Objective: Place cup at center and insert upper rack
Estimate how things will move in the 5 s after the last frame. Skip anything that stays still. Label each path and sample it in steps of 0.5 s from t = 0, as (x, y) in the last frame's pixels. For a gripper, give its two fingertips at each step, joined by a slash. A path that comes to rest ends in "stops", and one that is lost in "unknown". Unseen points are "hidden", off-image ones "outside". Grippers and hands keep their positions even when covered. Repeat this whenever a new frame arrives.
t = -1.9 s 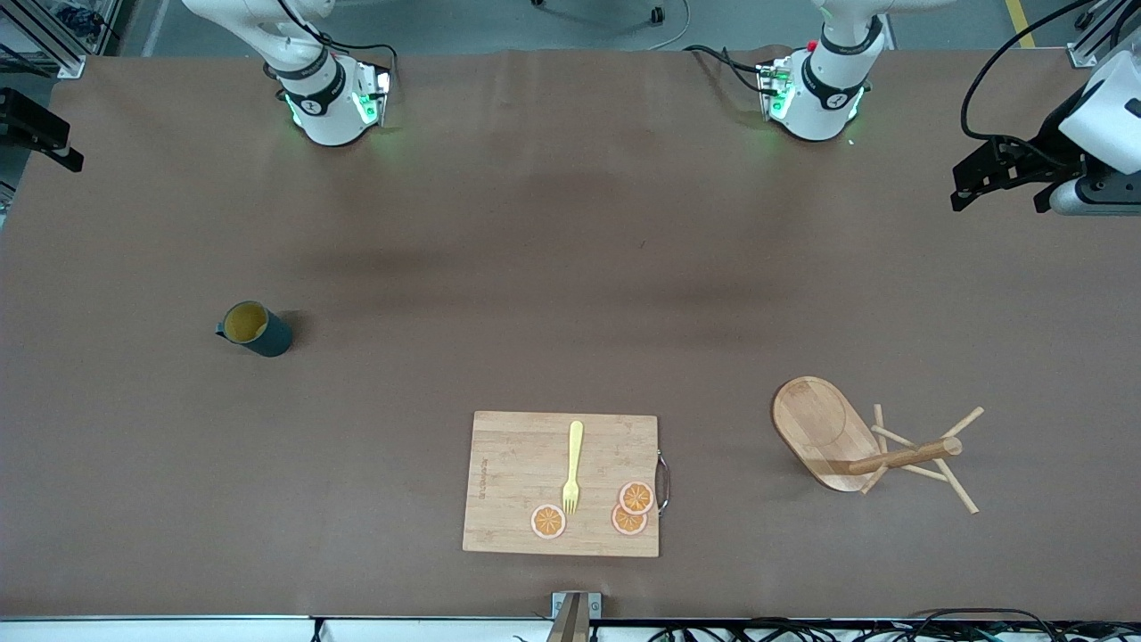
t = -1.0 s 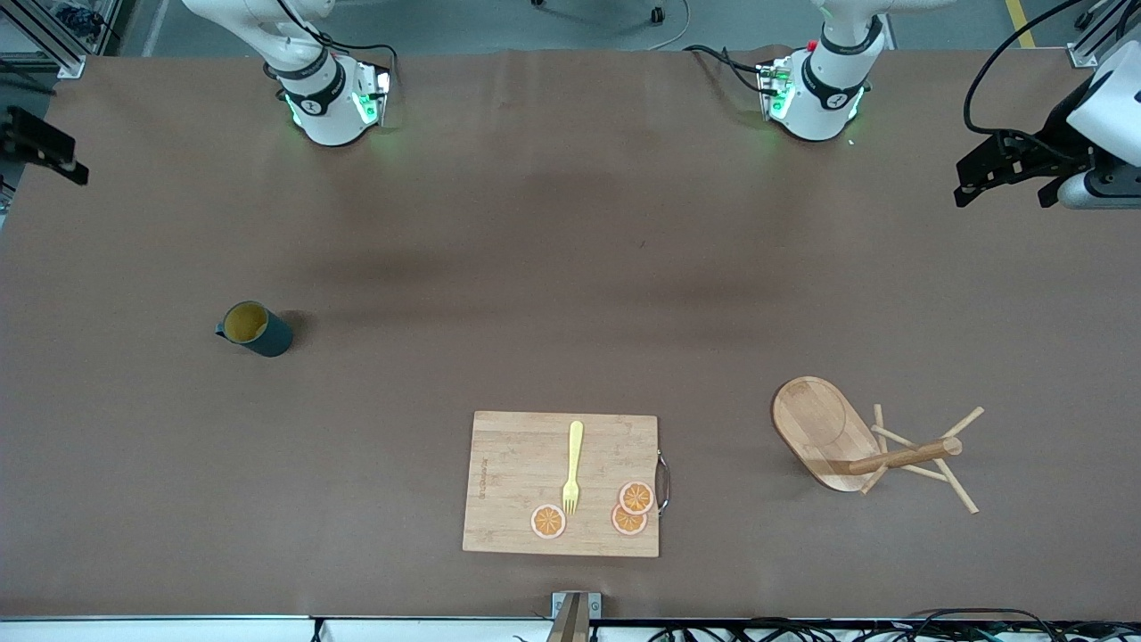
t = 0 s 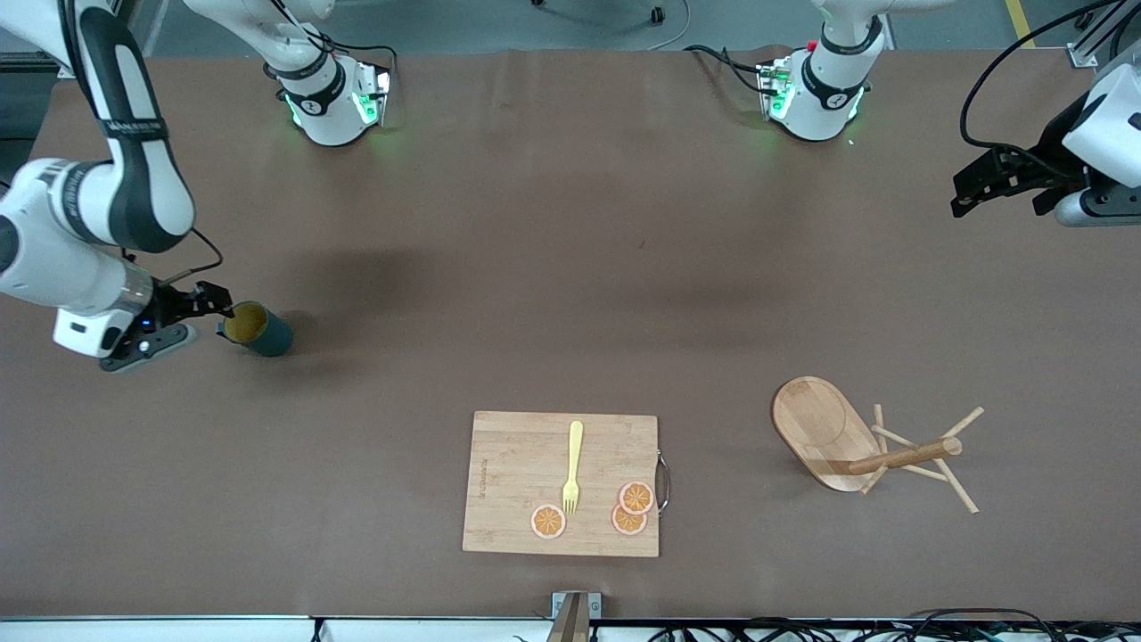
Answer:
dark teal cup: (257, 328) (271, 324) (286, 320) (388, 293) (520, 271) (618, 272) stops
robot's left gripper: (957, 211)/(1032, 209) (955, 215)/(1029, 212) (955, 215)/(1029, 212) (955, 216)/(1030, 212) (955, 216)/(1029, 212) (919, 217)/(992, 212) (880, 222)/(951, 213) (834, 218)/(903, 206) (746, 204)/(809, 182) (649, 216)/(700, 184) (599, 219)/(636, 182)
robot's right gripper: (177, 335)/(227, 313) (212, 344)/(254, 322) (247, 331)/(260, 324) (323, 296)/(325, 296) (499, 251)/(501, 251) (602, 262)/(604, 263) (607, 265)/(611, 267) (577, 273)/(616, 284) (436, 281)/(496, 284) (192, 314)/(256, 307) (95, 297)/(162, 296)

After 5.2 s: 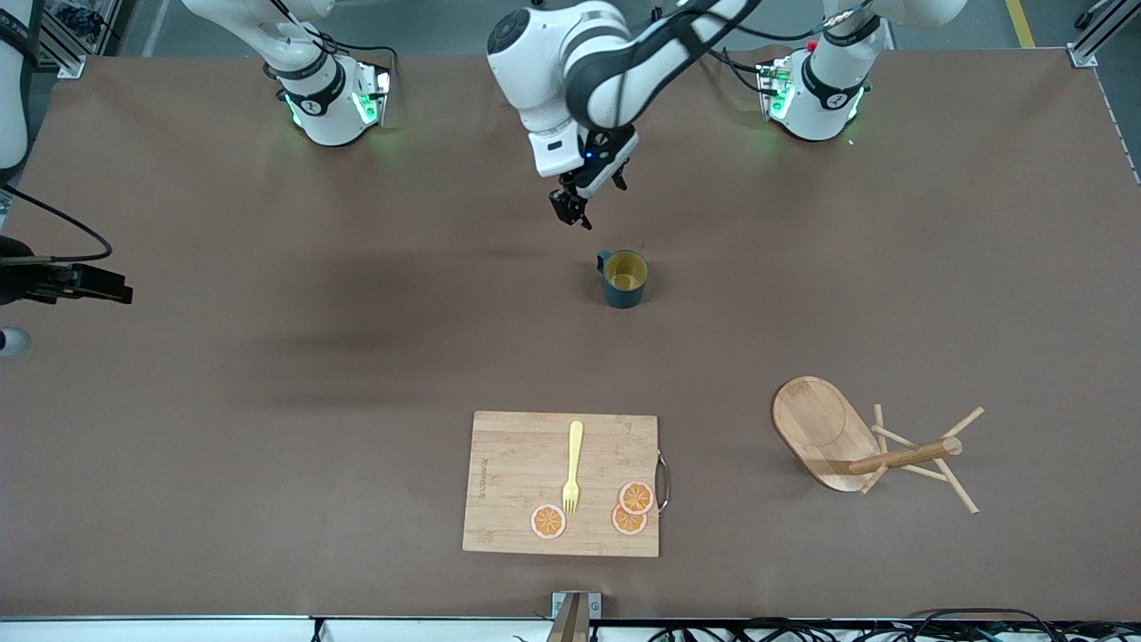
dark teal cup: (624, 278) (624, 278) (624, 278) (624, 278) (622, 280) (621, 283) (651, 287) (707, 313) (769, 351) (812, 383) (834, 408)
robot's left gripper: (589, 225)/(621, 189) (578, 244)/(604, 215) (595, 267)/(621, 243) (596, 280)/(617, 261) (601, 278)/(611, 269) (594, 274)/(600, 268) (615, 274)/(621, 265) (694, 301)/(700, 290) (772, 341)/(777, 329) (808, 376)/(811, 363) (837, 400)/(837, 387)
robot's right gripper: (58, 296)/(128, 296) (68, 290)/(138, 290) (67, 245)/(137, 245) (46, 198)/(120, 197) (25, 179)/(102, 178) stops

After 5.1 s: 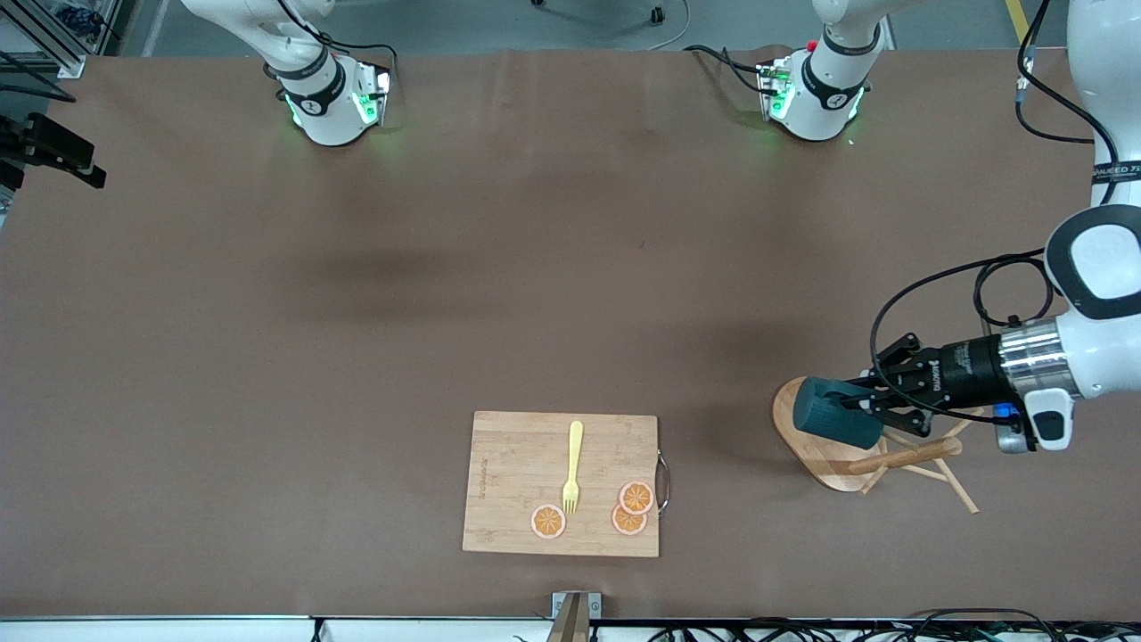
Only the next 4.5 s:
dark teal cup: (838, 412) (862, 426) (877, 435) stops
robot's left gripper: (844, 403)/(844, 390) (880, 421)/(877, 408) (898, 432)/(894, 419) (901, 443)/(892, 413) (950, 444)/(930, 383) (928, 343)/(949, 298) (912, 257)/(974, 241) (911, 205)/(982, 202) (940, 193)/(1019, 191) (933, 197)/(1008, 194)

